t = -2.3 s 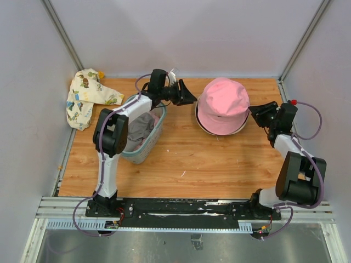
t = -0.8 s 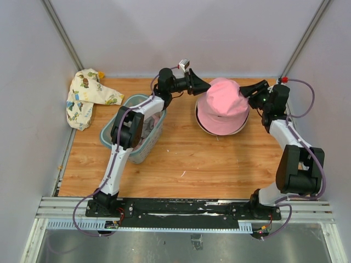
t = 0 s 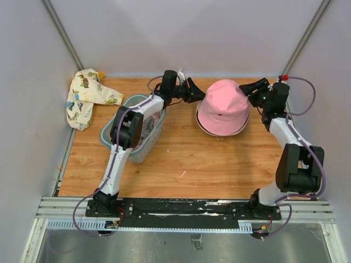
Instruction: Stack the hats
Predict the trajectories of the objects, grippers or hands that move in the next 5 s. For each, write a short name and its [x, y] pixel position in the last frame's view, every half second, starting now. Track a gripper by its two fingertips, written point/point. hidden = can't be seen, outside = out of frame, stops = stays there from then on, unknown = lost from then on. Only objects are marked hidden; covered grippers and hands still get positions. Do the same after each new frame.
grey bucket hat: [137, 129] [137, 129] [137, 129] [137, 129] [137, 129] [137, 130] [137, 131] [137, 131] [146, 109] [159, 95] [179, 98]
robot's left gripper: [203, 99]/[206, 96] [199, 84]/[203, 80] [170, 74]/[178, 72] [146, 113]/[155, 114] [140, 121]/[149, 122] [139, 125]/[150, 126] [145, 125]/[147, 125] [146, 118]/[146, 118] [141, 96]/[141, 96] [140, 80]/[140, 80] [162, 82]/[162, 82]
robot's right gripper: [240, 86]/[245, 93] [253, 77]/[260, 85] [259, 76]/[268, 84] [245, 87]/[257, 92] [233, 100]/[245, 103] [229, 104]/[241, 107] [228, 105]/[240, 108] [228, 105]/[240, 108] [222, 105]/[235, 107] [205, 106]/[217, 105] [199, 103]/[210, 101]

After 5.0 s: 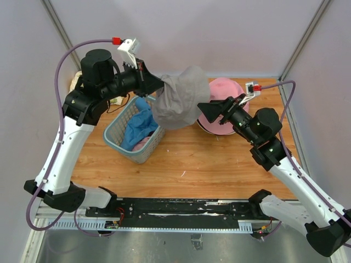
grey bucket hat: [180, 99] [196, 98] [207, 92] [220, 95] [224, 100] [221, 100] [218, 100] [216, 101] [214, 101] stops
robot's left gripper: [164, 82]/[164, 82] [182, 84]/[182, 84] [196, 72]/[196, 72] [212, 75]/[212, 75] [212, 78]/[220, 80] [199, 80]/[207, 80] [213, 75]/[219, 77] [213, 76]/[220, 78] [212, 77]/[218, 79] [211, 77]/[218, 78] [180, 71]/[192, 70]
robot's right gripper: [199, 103]/[210, 101] [203, 96]/[205, 96] [225, 80]/[225, 81] [237, 89]/[237, 89] [246, 96]/[246, 97] [247, 98]/[247, 99] [248, 94]/[248, 98] [239, 87]/[239, 91] [237, 92]/[239, 96] [232, 90]/[233, 90] [231, 83]/[232, 83]

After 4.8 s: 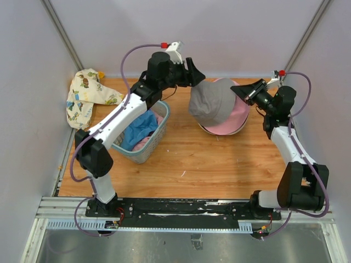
grey bucket hat: [212, 101] [212, 100] [212, 99] [212, 97] [215, 96] [219, 95] [223, 98] [226, 102] stops
robot's left gripper: [194, 75]/[204, 75] [178, 83]/[189, 82] [186, 91]/[196, 91] [195, 93]/[195, 93] [197, 75]/[197, 75] [214, 78]/[214, 78] [221, 83]/[223, 84] [215, 90]/[225, 94] [191, 82]/[202, 82] [195, 90]/[204, 88] [201, 88]/[208, 85]
robot's right gripper: [232, 87]/[232, 87] [232, 80]/[232, 80] [232, 79]/[232, 79] [232, 79]/[232, 79] [232, 82]/[232, 82] [244, 91]/[244, 92] [249, 100]/[249, 100] [253, 104]/[253, 104] [250, 109]/[250, 109] stops

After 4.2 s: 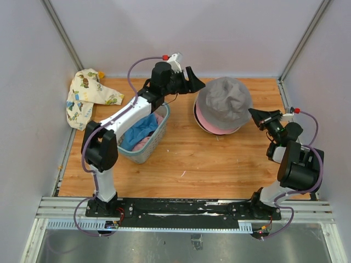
robot's left gripper: [194, 85]/[204, 84] [198, 89]/[206, 86] [200, 88]/[207, 85] [203, 91]/[207, 87] [206, 89]/[206, 89] [203, 90]/[203, 90] [203, 91]/[203, 91] [201, 95]/[201, 95] [201, 102]/[201, 102] [196, 114]/[200, 113] [190, 108]/[196, 106]
robot's right gripper: [250, 109]/[250, 109] [251, 107]/[251, 108] [251, 107]/[251, 107] [251, 107]/[251, 107] [252, 106]/[252, 106] [253, 101]/[253, 102] [251, 103]/[251, 103] [248, 101]/[248, 101] [243, 89]/[243, 89] [243, 84]/[244, 88] [254, 92]/[256, 97]

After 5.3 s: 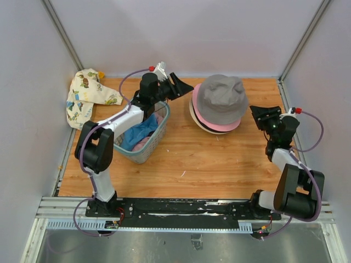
robot's left gripper: [187, 90]/[193, 88] [197, 89]/[201, 86] [200, 86]/[204, 82] [203, 86]/[204, 84] [204, 85]/[204, 85] [201, 89]/[201, 89] [199, 89]/[199, 89] [200, 88]/[200, 88] [200, 89]/[200, 89] [201, 98]/[201, 98] [195, 117]/[199, 116]
robot's right gripper: [252, 106]/[253, 112] [250, 107]/[252, 113] [244, 108]/[245, 113] [243, 106]/[243, 111] [242, 106]/[242, 109] [242, 105]/[242, 105] [242, 104]/[242, 104] [240, 105]/[240, 106] [240, 105]/[240, 105] [242, 90]/[242, 91] [240, 91]/[241, 94]

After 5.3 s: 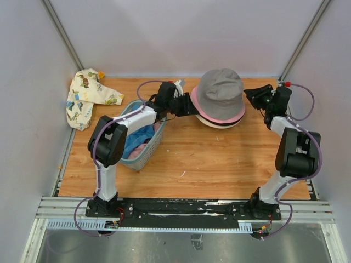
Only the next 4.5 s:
robot's left gripper: [194, 113]/[199, 112] [185, 98]/[191, 96] [194, 88]/[198, 85] [197, 81]/[200, 78] [198, 83]/[201, 80] [200, 81]/[202, 78] [202, 80]/[203, 79] [200, 85]/[200, 85] [197, 89]/[197, 89] [198, 90]/[198, 90]
robot's right gripper: [245, 91]/[247, 95] [249, 99]/[250, 105] [245, 106]/[247, 111] [241, 105]/[242, 110] [240, 108]/[241, 113] [239, 109]/[240, 114] [238, 106]/[239, 111] [237, 108]/[237, 109] stops

